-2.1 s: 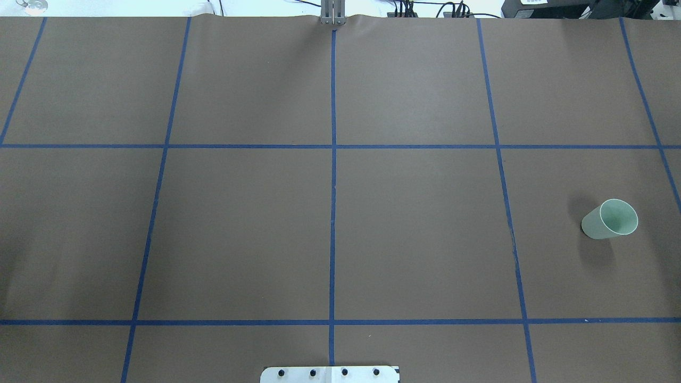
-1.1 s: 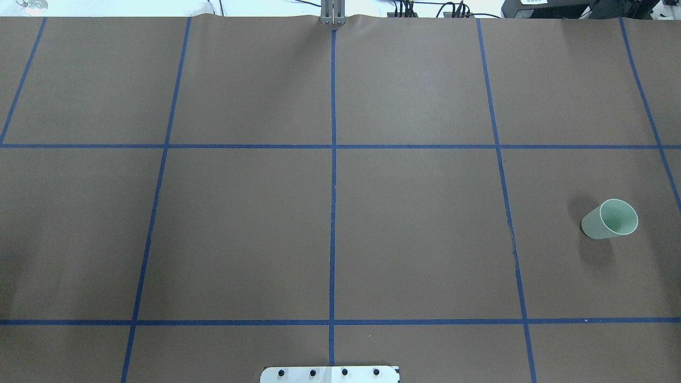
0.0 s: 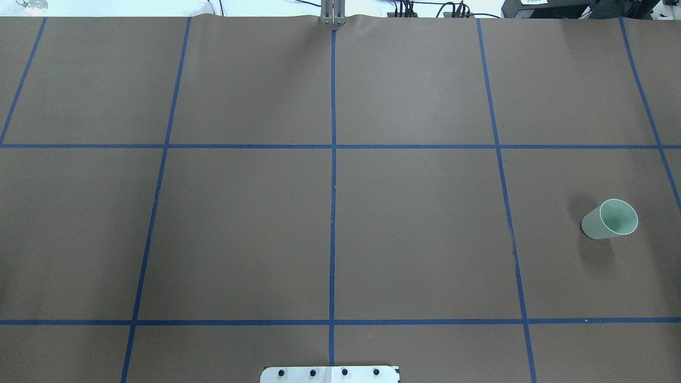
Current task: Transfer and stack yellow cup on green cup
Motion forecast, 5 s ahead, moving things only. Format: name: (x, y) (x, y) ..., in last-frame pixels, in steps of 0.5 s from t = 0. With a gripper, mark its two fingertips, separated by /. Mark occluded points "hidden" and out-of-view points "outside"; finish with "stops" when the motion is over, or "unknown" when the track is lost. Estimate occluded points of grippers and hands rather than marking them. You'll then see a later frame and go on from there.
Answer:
yellow cup: hidden hidden hidden hidden hidden hidden (52, 91) (138, 110) (198, 142) (235, 147) (257, 141)
robot's left gripper: outside outside outside outside outside outside (71, 80)/(80, 107) (163, 98)/(166, 128) (221, 134)/(224, 166) (254, 135)/(259, 165) (270, 129)/(277, 159)
robot's right gripper: outside outside outside outside outside outside outside (568, 73)/(598, 79) (433, 66)/(470, 79) (346, 89)/(392, 104) (309, 127)/(359, 139)

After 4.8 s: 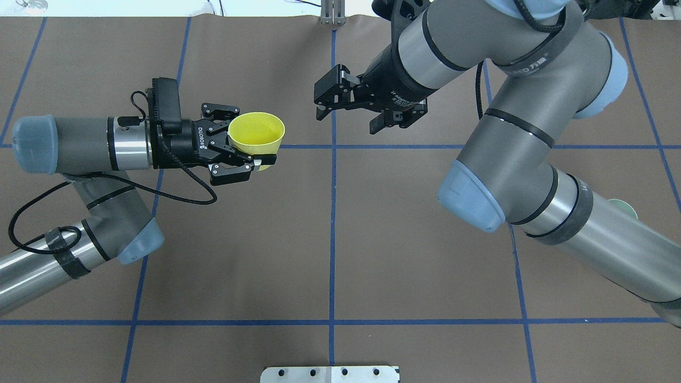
yellow cup: (256, 139) (259, 145) (265, 153) (270, 163) (270, 170) (271, 177) (270, 178) (268, 180) (280, 174) (320, 150) (361, 126)
robot's left gripper: (269, 129)/(275, 158) (271, 131)/(277, 162) (278, 141)/(283, 174) (286, 154)/(290, 189) (287, 162)/(290, 196) (286, 164)/(289, 198) (285, 164)/(288, 199) (284, 165)/(287, 200) (284, 171)/(286, 214) stops
robot's right gripper: (320, 115)/(369, 128) (294, 146)/(345, 155) (287, 157)/(339, 163) (278, 154)/(330, 160) (285, 155)/(329, 160) (281, 164)/(324, 168) (277, 177)/(317, 180) (290, 182)/(294, 182) (290, 182)/(293, 182) (310, 173)/(313, 173) (377, 128)/(379, 128)

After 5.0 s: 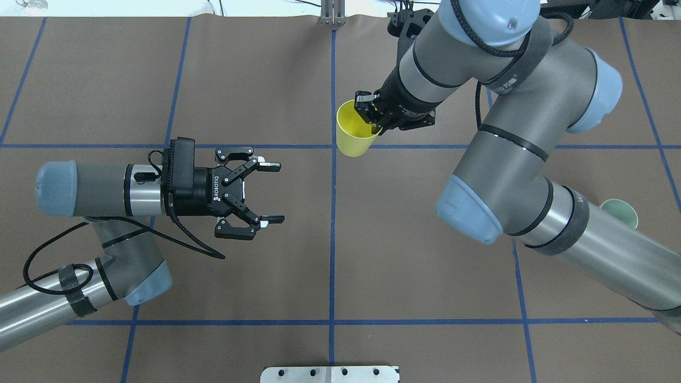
yellow cup: (358, 128) (427, 90) (491, 84) (548, 102) (607, 124) (647, 171) (646, 189) (640, 202) (636, 212) (634, 209) (632, 206)
robot's left gripper: (281, 170)/(284, 218) (257, 133)/(268, 174) (166, 97)/(189, 128) (55, 110)/(91, 132) outside outside outside stops
robot's right gripper: (374, 131)/(376, 131) (440, 85)/(443, 86) (510, 82)/(513, 82) (564, 102)/(566, 102) (620, 122)/(623, 122) (666, 170)/(669, 169) (663, 183)/(665, 183) (643, 201)/(645, 201) (650, 212)/(652, 211) (648, 207)/(650, 207) (646, 204)/(648, 204)

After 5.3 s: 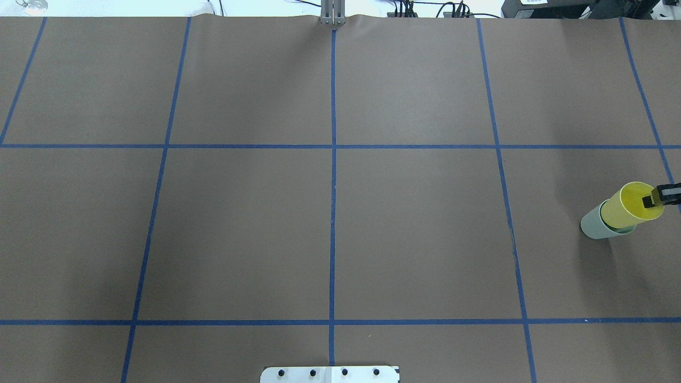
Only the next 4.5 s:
yellow cup: (631, 205) (619, 216) stops
robot's right gripper: (645, 204)/(648, 204) (627, 199)/(655, 197) (675, 177)/outside outside outside outside stops

